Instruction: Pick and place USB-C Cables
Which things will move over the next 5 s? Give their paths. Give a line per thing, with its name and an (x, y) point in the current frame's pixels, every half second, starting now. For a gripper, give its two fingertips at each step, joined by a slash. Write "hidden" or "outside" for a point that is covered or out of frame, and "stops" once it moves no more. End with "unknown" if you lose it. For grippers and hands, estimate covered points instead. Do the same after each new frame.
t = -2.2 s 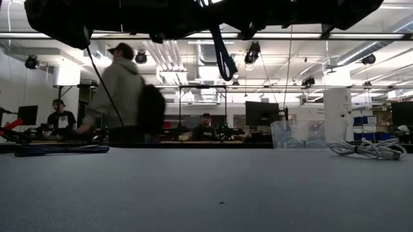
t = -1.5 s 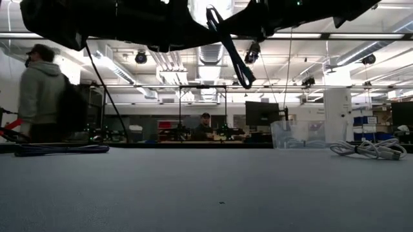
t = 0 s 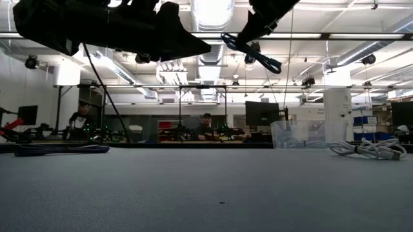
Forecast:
blue coiled USB-C cable: (252, 53) (265, 63) (279, 74) (283, 78) (287, 81) (287, 84) (287, 90) (293, 94) (305, 108) (306, 121) (306, 125)
robot's right gripper: (235, 45)/(235, 45) (245, 58)/(245, 58) (261, 73)/(261, 73) (267, 78)/(267, 78) (271, 81)/(271, 81) (271, 85)/(271, 85) (271, 92)/(271, 92) (278, 96)/(278, 96) (287, 111)/(287, 111) (292, 125)/(292, 125) (291, 130)/(291, 130)

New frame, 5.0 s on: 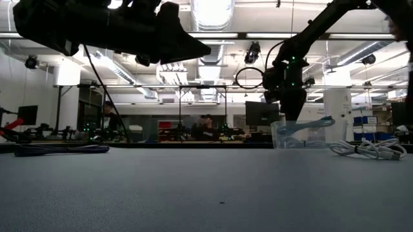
blue coiled USB-C cable: (306, 125) (303, 127) (302, 130) (305, 136) (307, 141) stops
robot's left gripper: (201, 53)/(207, 51) (201, 53)/(207, 51) (201, 53)/(207, 51) (201, 53)/(207, 51) (201, 53)/(207, 51) (201, 53)/(207, 51) (201, 53)/(207, 51) (201, 53)/(207, 51) (196, 62)/(203, 60) (188, 72)/(194, 70) (150, 105)/(155, 104)
robot's right gripper: (291, 130)/(291, 130) (287, 129)/(287, 129) (287, 133)/(287, 133) (290, 140)/(290, 140) (292, 144)/(292, 144) (293, 147)/(293, 147) (293, 146)/(292, 147) (291, 126)/(291, 127) (277, 93)/(278, 95) (258, 76)/(257, 77) (252, 76)/(251, 78)

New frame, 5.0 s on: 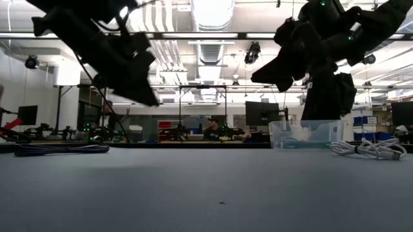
purple coiled USB-C cable: (62, 150) (62, 150) (62, 150) (60, 150) (62, 151) (75, 147) (100, 130) (140, 95) (179, 61) (211, 34) (227, 27)
robot's left gripper: (150, 105)/(155, 104) (86, 138)/(90, 141) (73, 141)/(76, 145) (67, 146)/(69, 151) (72, 154)/(74, 157) (81, 151)/(81, 151) (121, 128)/(121, 128) (177, 59)/(177, 59) (195, 45)/(195, 44) (212, 26)/(212, 25) (228, 15)/(228, 14)
robot's right gripper: (252, 76)/(251, 78) (251, 78)/(250, 80) (251, 78)/(251, 80) (252, 78)/(251, 80) (252, 77)/(251, 79) (252, 76)/(251, 78) (252, 77)/(251, 79) (249, 47)/(248, 50) (250, 11)/(249, 15) (250, 9)/(247, 15) (242, 5)/(238, 16)

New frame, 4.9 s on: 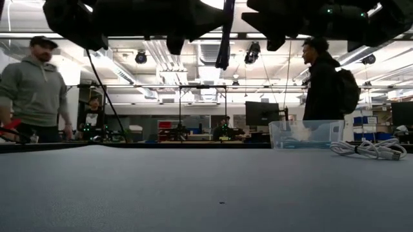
purple coiled USB-C cable: (226, 27) (228, 26) (228, 27) (228, 28) (229, 30) (232, 39) (251, 51) (278, 70) (299, 95) (305, 117) (304, 126)
robot's left gripper: (226, 18)/(226, 17) (228, 16)/(228, 15) (228, 18)/(228, 17) (228, 18)/(228, 18) (227, 20)/(229, 16) (222, 31)/(226, 23) (206, 56)/(210, 53) (202, 64)/(207, 62) (202, 63)/(207, 62) (202, 67)/(206, 65) (202, 67)/(206, 65)
robot's right gripper: (247, 3)/(242, 14) outside/(219, 10) outside/(217, 6) (219, 2)/(219, 3) (219, 5)/(219, 6) (219, 10)/(219, 10) (233, 40)/(233, 40) (260, 69)/(260, 69) (280, 97)/(280, 97) (291, 123)/(291, 123) (290, 131)/(290, 131)

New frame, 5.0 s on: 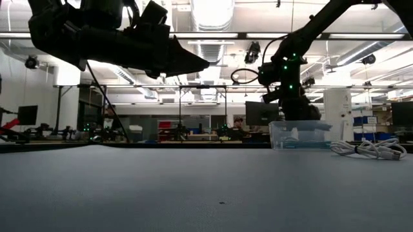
purple coiled USB-C cable: (304, 126) (304, 133) (304, 137) (304, 139) stops
robot's right gripper: (290, 131)/(290, 131) (290, 140)/(290, 140) (290, 144)/(290, 144) (290, 144)/(289, 143) (292, 127)/(292, 126) (276, 86)/(278, 88) (302, 92)/(305, 96) (347, 128)/(351, 129) (345, 134)/(349, 135) (354, 158)/(357, 156) (353, 152)/(353, 152)

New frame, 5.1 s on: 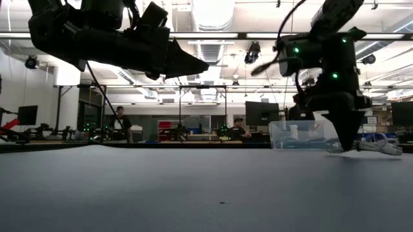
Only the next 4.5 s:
white coiled USB-C cable: (364, 146) (299, 105) (285, 76) (293, 81) (300, 92) (302, 114) (302, 130) (302, 135) stops
robot's right gripper: (352, 151)/(352, 151) (291, 109)/(291, 109) (273, 75)/(273, 75) (289, 84)/(289, 84) (296, 92)/(296, 92) (296, 116)/(296, 116) (297, 131)/(297, 131) (297, 139)/(297, 139) (298, 137)/(297, 138) (279, 100)/(280, 102)

